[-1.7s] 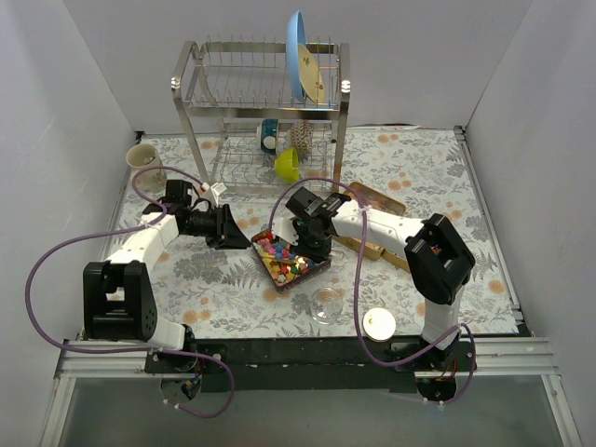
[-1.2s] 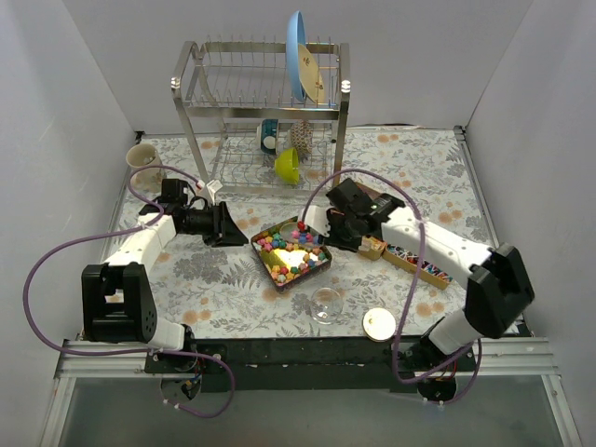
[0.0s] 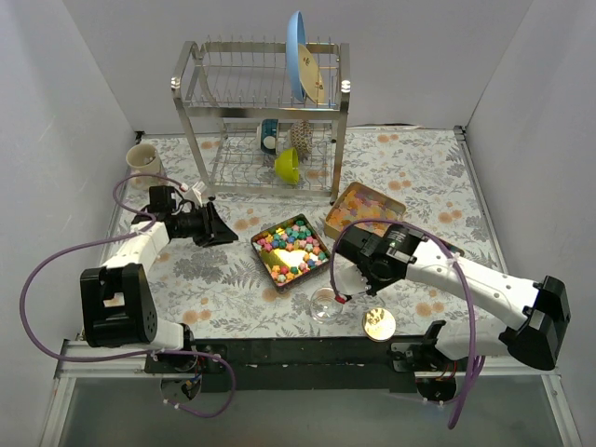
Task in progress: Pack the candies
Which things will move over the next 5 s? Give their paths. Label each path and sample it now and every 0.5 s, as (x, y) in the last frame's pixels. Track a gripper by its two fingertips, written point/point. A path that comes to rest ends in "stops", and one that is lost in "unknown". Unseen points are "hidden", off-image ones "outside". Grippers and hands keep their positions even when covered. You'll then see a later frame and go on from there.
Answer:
clear plastic scoop: (335, 291) (332, 291) (322, 278) (277, 251) (249, 234) (268, 240) (271, 231) (293, 224) (329, 220) (335, 218) (318, 223)
robot's left gripper: (233, 240)/(238, 237) (232, 238)/(237, 235) (245, 236)/(246, 236) (264, 237)/(264, 237) (263, 234)/(264, 234) (243, 200)/(243, 200) (259, 222)/(260, 222) (248, 197)/(255, 196) (261, 219)/(270, 224) (261, 230)/(265, 233) (251, 240)/(256, 242)
robot's right gripper: (396, 269)/(391, 260) (392, 257)/(385, 249) (373, 246)/(367, 237) (318, 242)/(315, 232) (294, 229)/(293, 218) (320, 240)/(318, 230) (302, 224)/(301, 214) (338, 220)/(340, 210) (365, 226)/(368, 217) (369, 225)/(372, 216) (354, 226)/(356, 217)

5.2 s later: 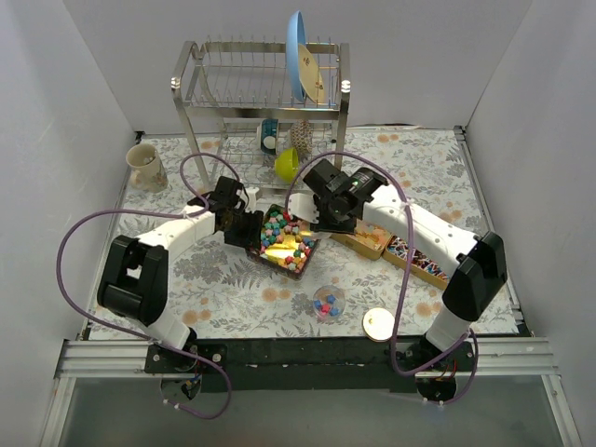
clear plastic scoop: (304, 228) (286, 224) (277, 231) (271, 239) (269, 243) (272, 241) (275, 239) (273, 241) (279, 238) stops
robot's left gripper: (247, 246)/(260, 248) (233, 245)/(235, 245) (245, 258)/(247, 258) (251, 261)/(252, 261) (255, 266)/(256, 265) (256, 266)/(257, 265) (258, 265)/(259, 265) (260, 265)/(261, 264) (263, 263)/(264, 262) stops
robot's right gripper: (343, 229)/(343, 220) (338, 217)/(337, 207) (333, 215)/(330, 206) (324, 215)/(320, 207) (312, 219)/(307, 211) (317, 215)/(313, 207) (313, 216)/(308, 208) (310, 215)/(305, 208) (320, 210)/(315, 203) (312, 205)/(307, 199) (308, 213)/(302, 207)

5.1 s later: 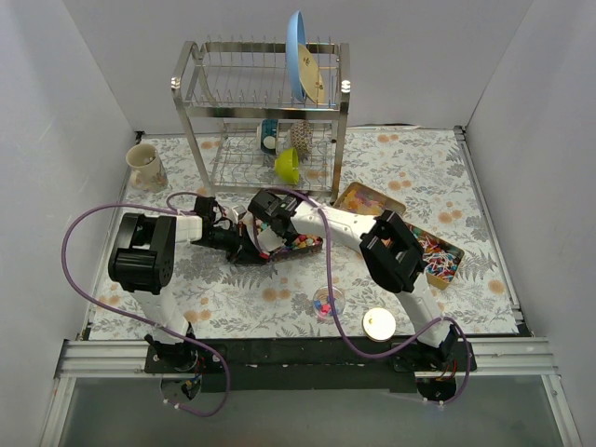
clear plastic scoop: (277, 237) (280, 240) (278, 242) (273, 245) (276, 241) (280, 236) (290, 229) (305, 223) (342, 263) (340, 279) (333, 284)
robot's left gripper: (266, 262)/(267, 261) (265, 263)/(266, 262) (258, 261)/(259, 260) (251, 246)/(252, 245) (241, 236)/(243, 235) (240, 236)/(242, 235) (239, 235)/(241, 233) (240, 243)/(243, 241) (241, 246)/(244, 244) (239, 246)/(243, 242) (247, 240)/(253, 236)
robot's right gripper: (310, 218)/(304, 212) (312, 230)/(308, 223) (311, 245)/(308, 237) (306, 247)/(305, 239) (313, 247)/(312, 239) (314, 246)/(314, 238) (311, 236)/(313, 229) (341, 235)/(342, 226) (387, 260)/(384, 250) (389, 268)/(383, 259) (387, 252)/(381, 244)

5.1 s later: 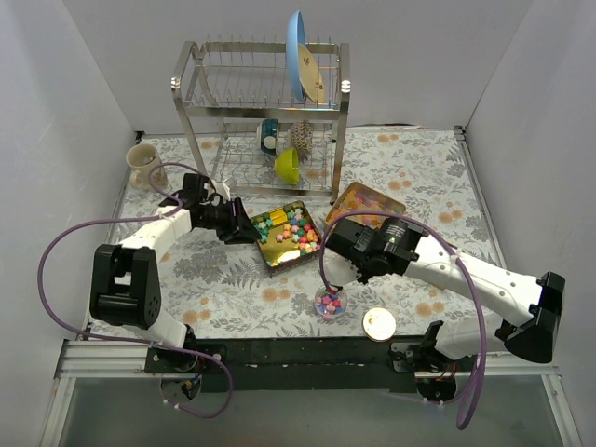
square tin of colorful star candies: (287, 237) (280, 237) (246, 238) (207, 238) stops
gold tin of orange gummy candies: (364, 220) (364, 220) (364, 220) (364, 220) (364, 220) (364, 220) (359, 227) (351, 239) (335, 237) (319, 231) (319, 231)
clear plastic scoop: (332, 286) (334, 257) (342, 243) (352, 231) (401, 216) (424, 228) (429, 230) (429, 223) (423, 221) (412, 220) (349, 219)
robot's left gripper: (254, 241)/(261, 237) (258, 251)/(264, 248) (212, 253)/(218, 249) (178, 231)/(187, 227) (280, 231)/(287, 238) (341, 237)/(342, 250) (353, 239)/(353, 251) (351, 262)/(352, 266) (326, 269)/(327, 272) (321, 248)/(326, 261) (286, 218)/(293, 219)
robot's right gripper: (385, 248)/(379, 239) (397, 244)/(396, 234) (398, 238)/(398, 228) (403, 231)/(404, 220) (443, 226)/(450, 218) (460, 257)/(468, 250) (462, 262)/(471, 256) (462, 254)/(471, 248) (456, 249)/(463, 242) (447, 242)/(453, 234) (385, 224)/(387, 214)

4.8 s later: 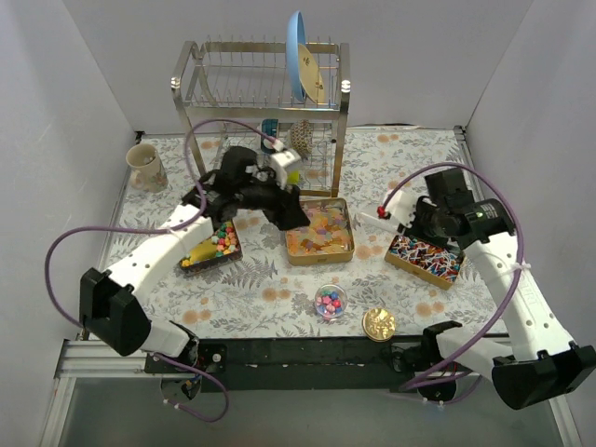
clear plastic scoop: (383, 223) (315, 216) (304, 223) (305, 222) (308, 223) (309, 226) (328, 219) (326, 216) (322, 223) (314, 237) (314, 237)
robot's left gripper: (300, 210)/(311, 223) (290, 226)/(295, 223) (292, 220)/(295, 217) (288, 224)/(288, 224) (287, 227)/(287, 226) (286, 226)/(287, 225) (269, 233)/(274, 231) (281, 258)/(282, 258) (286, 263)/(287, 263) (290, 272)/(291, 272) (292, 272)/(293, 271)
robot's right gripper: (424, 237)/(428, 227) (363, 222)/(364, 212) (350, 223)/(350, 212) (343, 237)/(345, 203) (341, 242)/(343, 209) (337, 228)/(337, 220) (371, 217)/(369, 207) (372, 193)/(368, 184) (365, 201)/(359, 193) (351, 208)/(345, 202) (352, 212)/(346, 205)

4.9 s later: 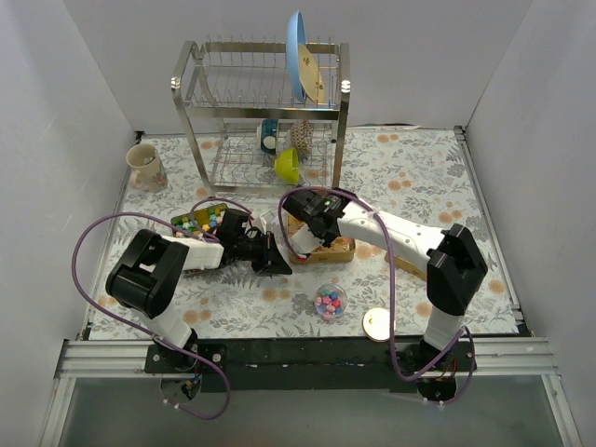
clear plastic scoop: (312, 239) (319, 230) (319, 231) (319, 231) (319, 233) (313, 239) (310, 237) (307, 237) (305, 237) (312, 233) (325, 236)
robot's left gripper: (292, 272)/(293, 271) (293, 272)/(294, 272) (296, 268)/(297, 267) (297, 268)/(298, 268) (298, 271)/(299, 270) (299, 271)/(299, 270) (292, 266)/(293, 265) (287, 262)/(289, 260) (286, 257)/(289, 255) (277, 255)/(280, 254) (271, 252)/(274, 251)
robot's right gripper: (350, 213)/(344, 206) (361, 204)/(355, 197) (356, 211)/(350, 204) (357, 208)/(352, 201) (352, 207)/(347, 201) (344, 223)/(339, 217) (342, 231)/(339, 224) (340, 240)/(338, 232) (336, 245)/(335, 237) (347, 239)/(347, 231) (357, 244)/(358, 237)

